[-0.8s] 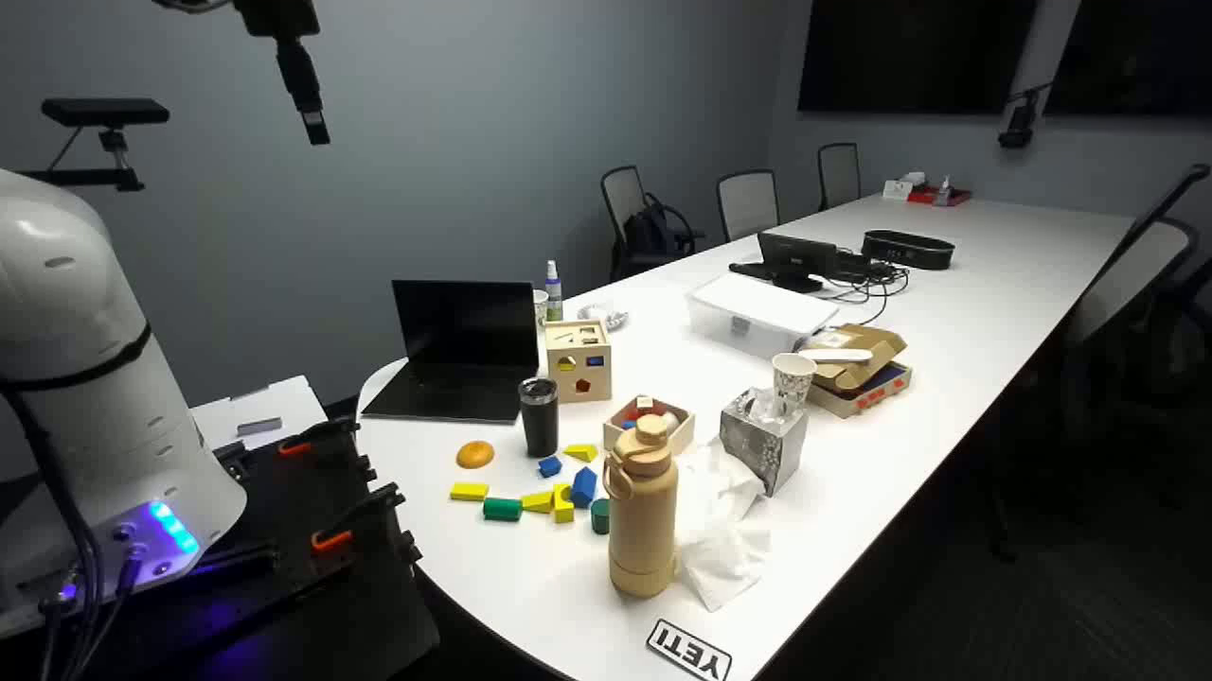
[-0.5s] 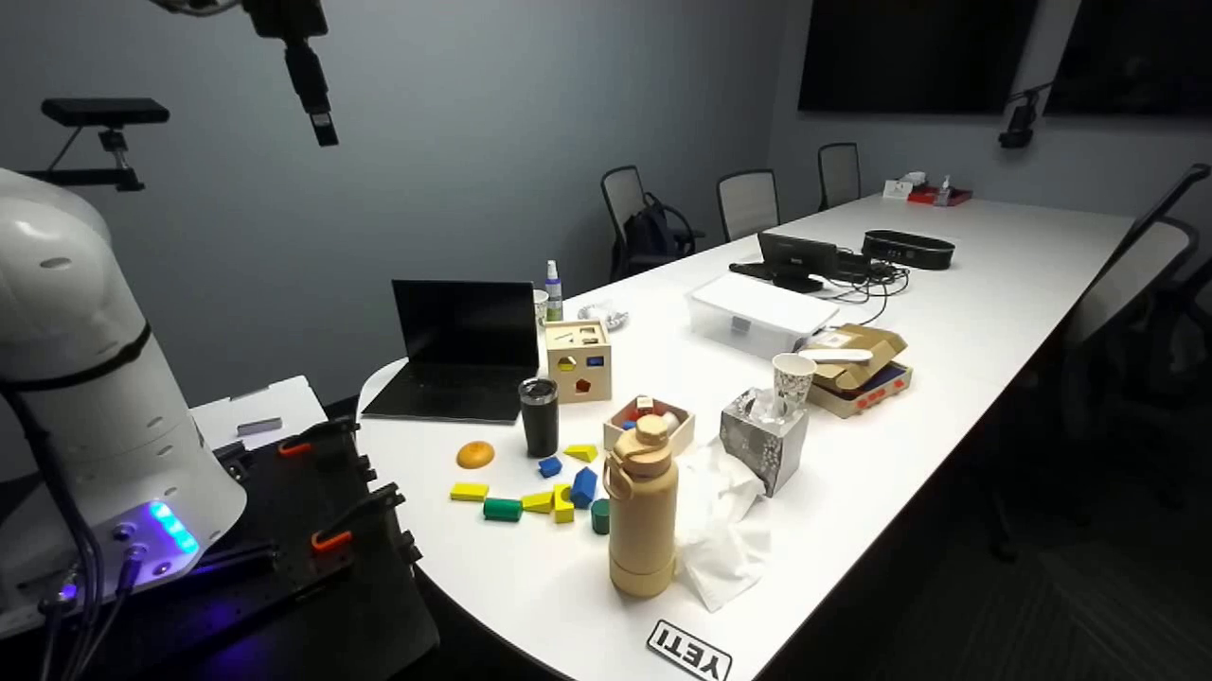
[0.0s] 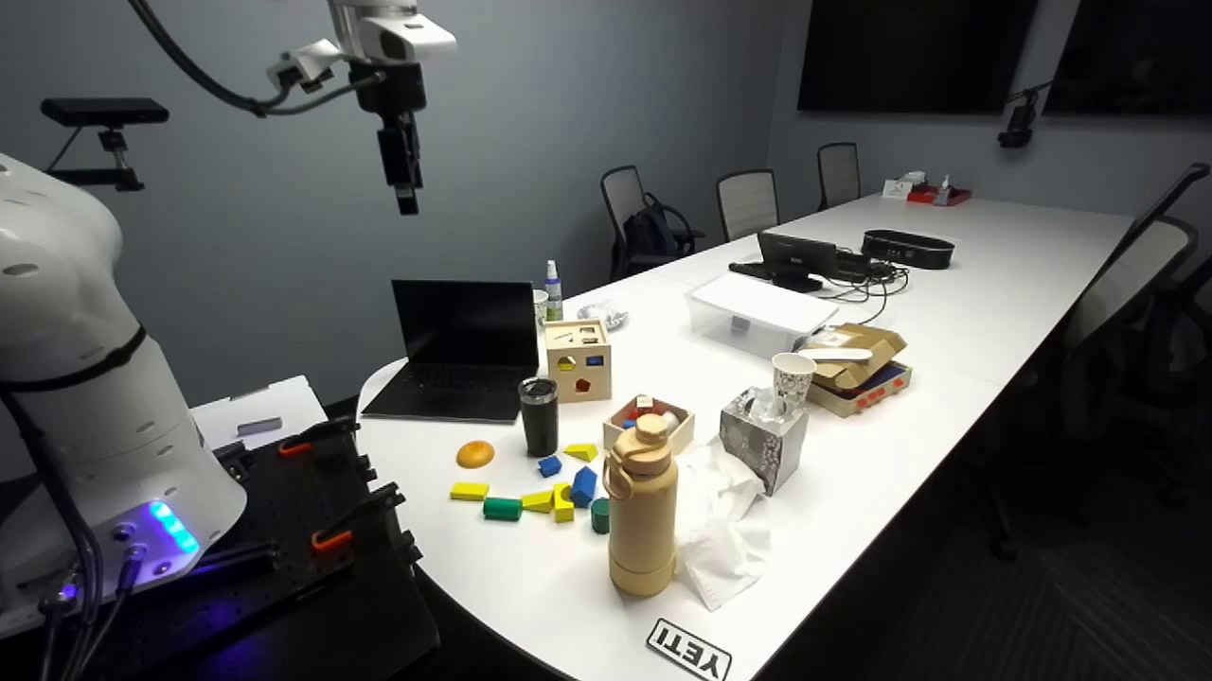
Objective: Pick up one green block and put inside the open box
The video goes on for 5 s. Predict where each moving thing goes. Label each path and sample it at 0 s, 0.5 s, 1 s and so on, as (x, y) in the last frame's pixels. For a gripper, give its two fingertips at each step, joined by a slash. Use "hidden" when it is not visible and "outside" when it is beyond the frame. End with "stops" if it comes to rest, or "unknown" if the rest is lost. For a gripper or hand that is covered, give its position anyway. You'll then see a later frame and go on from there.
green cylinder block: (502, 509) (502, 509) (502, 509) (502, 509) (502, 509) (502, 509) (502, 510) (513, 490) (546, 427) (584, 367) (632, 348)
gripper: (414, 213)/(417, 189) (452, 329)/(463, 297) (484, 402)/(501, 363) (472, 458)/(497, 417) (480, 492)/(507, 451) (483, 524)/(510, 482) (489, 528)/(506, 502) (495, 519)/(504, 504) (533, 458)/(538, 443) (582, 380)/(583, 367) (630, 360)/(630, 347)

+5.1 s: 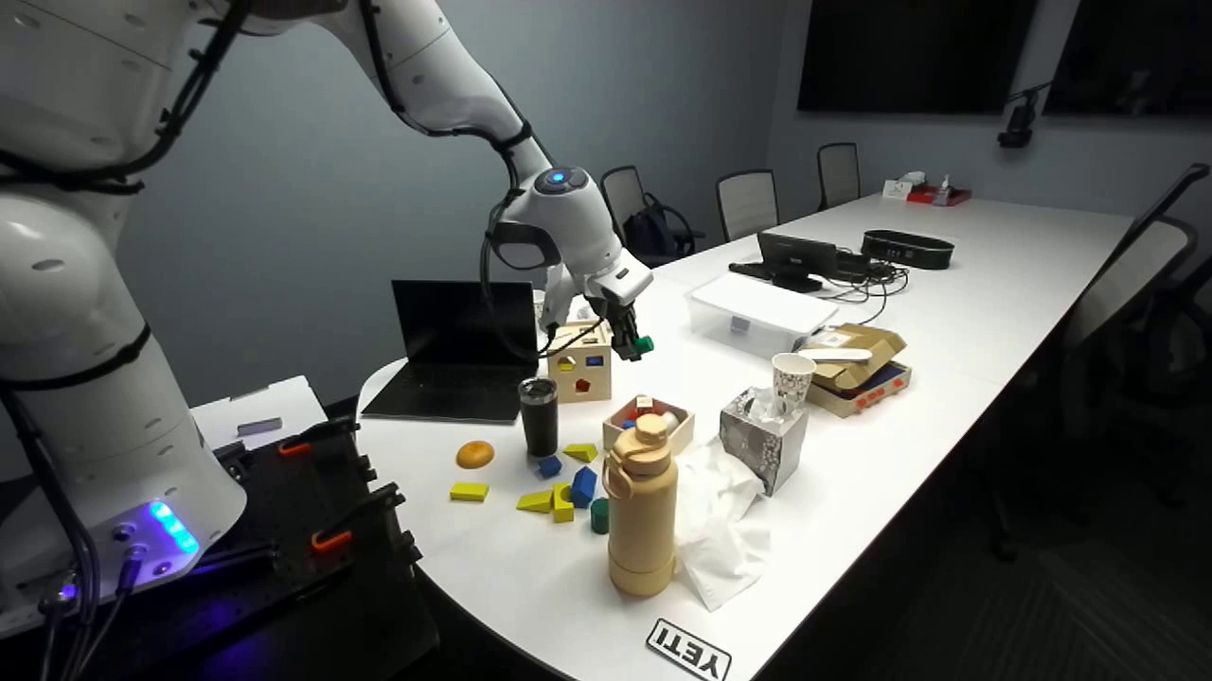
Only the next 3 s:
green cylinder block: (638, 346) (657, 371) (662, 392) (664, 402) hidden hidden hidden
gripper: (636, 360)/(635, 347) (658, 382)/(658, 370) (660, 407)/(661, 395) (663, 412)/(665, 400) (660, 419)/(663, 400) (657, 390)/(662, 357) (636, 340)/(644, 306)

